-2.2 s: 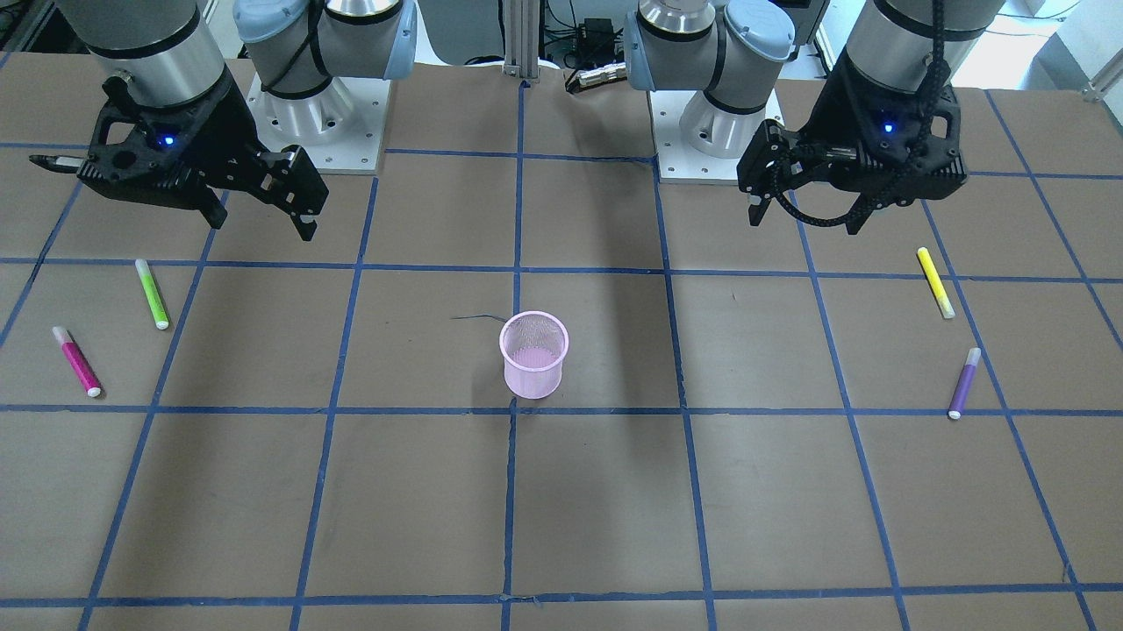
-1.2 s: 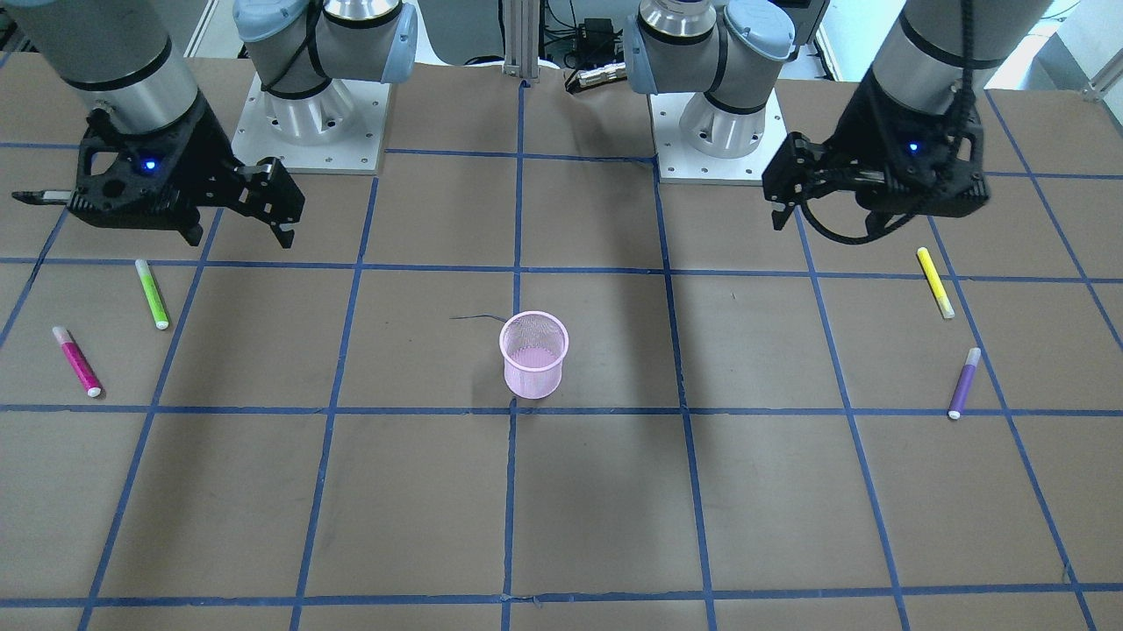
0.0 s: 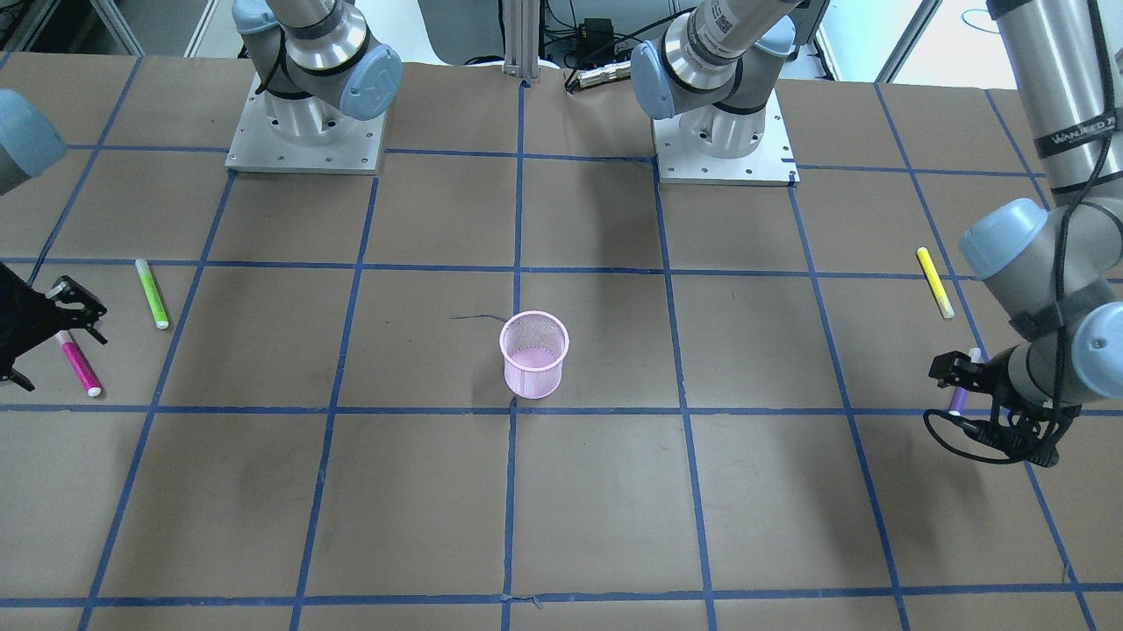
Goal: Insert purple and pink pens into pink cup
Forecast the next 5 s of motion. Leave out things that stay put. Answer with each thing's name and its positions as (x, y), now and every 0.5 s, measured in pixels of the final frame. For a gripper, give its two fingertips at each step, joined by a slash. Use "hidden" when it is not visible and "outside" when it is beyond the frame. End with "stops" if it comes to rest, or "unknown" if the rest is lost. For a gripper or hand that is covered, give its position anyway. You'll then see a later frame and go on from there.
pink pen: (77, 361) (77, 361) (77, 361) (86, 363) (122, 373) (207, 380) (390, 374) (503, 346) (533, 348) stops
robot's left gripper: (1011, 404)/(941, 380) (990, 417)/(930, 387) (979, 417)/(924, 388) (975, 419)/(926, 394) (973, 423)/(932, 400) (967, 422)/(931, 402) (973, 419)/(936, 399) (971, 415)/(936, 396) (962, 410)/(947, 402) (973, 412)/(961, 407) (970, 415)/(957, 409)
robot's right gripper: (102, 341)/(34, 382) (99, 367)/(39, 413) (119, 364)/(69, 406) (106, 377)/(92, 389) (92, 371)/(81, 380) (226, 399)/(213, 409) (426, 389)/(412, 399) (521, 359)/(509, 368) (558, 359)/(547, 368) (574, 354)/(563, 362) (587, 335)/(540, 370)

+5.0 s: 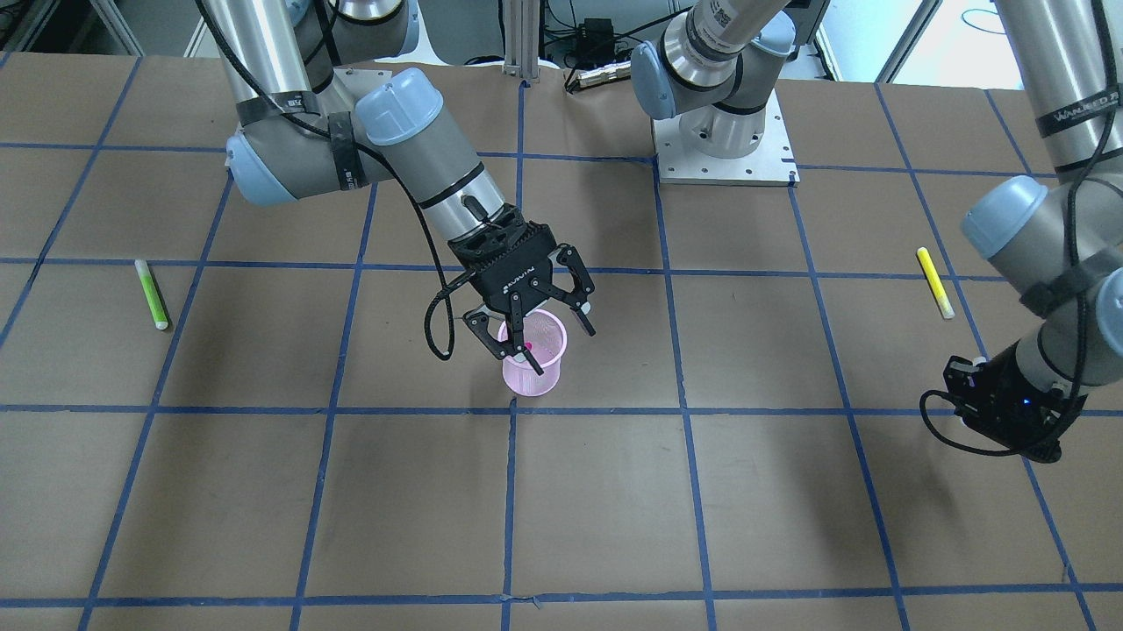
purple pen: hidden (914, 382) (840, 382) (743, 374) (670, 358) (597, 342) (558, 334) (558, 337) (545, 346) (530, 354) (531, 354)
robot's left gripper: (971, 416)/(958, 409) (946, 404)/(933, 398) (858, 405)/(844, 399) (745, 401)/(728, 395) (639, 391)/(624, 387) (560, 358)/(545, 355) (559, 355)/(545, 352) (559, 359)/(545, 356) (560, 358)/(545, 355) (580, 358)/(527, 348) (613, 348)/(533, 332)
robot's right gripper: (587, 335)/(542, 370) (512, 342)/(444, 376) (372, 299)/(297, 311) (317, 273)/(239, 273) (302, 264)/(221, 259) (308, 256)/(228, 250) (343, 249)/(267, 241) (363, 241)/(286, 235) (353, 236)/(275, 228) (339, 234)/(259, 223) (335, 228)/(254, 217)

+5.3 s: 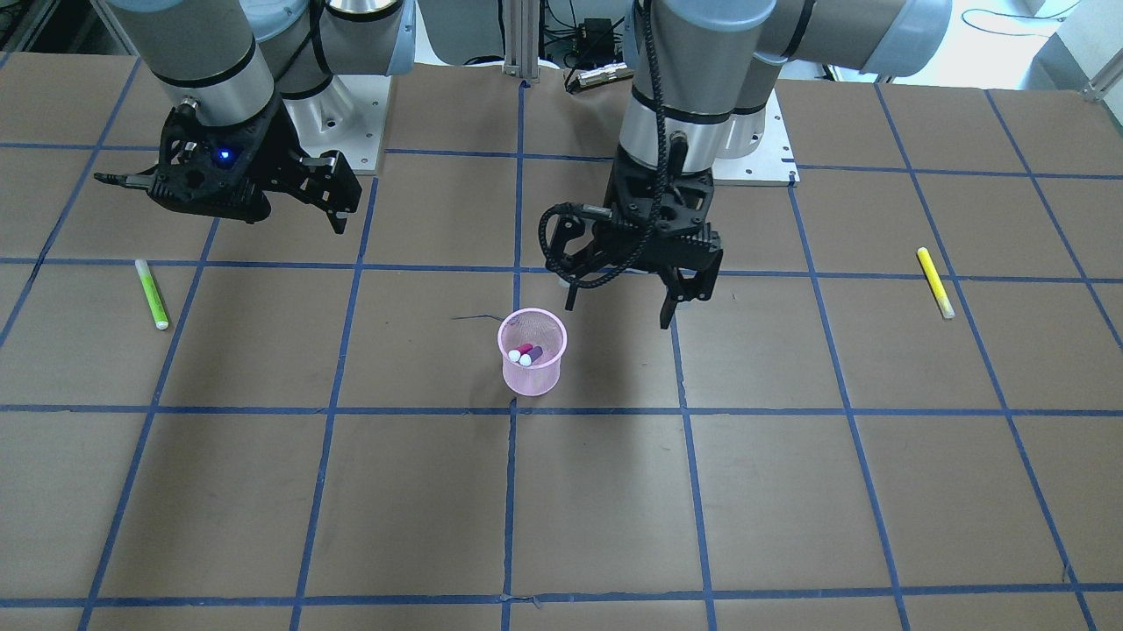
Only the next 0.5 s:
robot's left gripper: (659, 323)/(574, 305) (781, 260)/(693, 248)

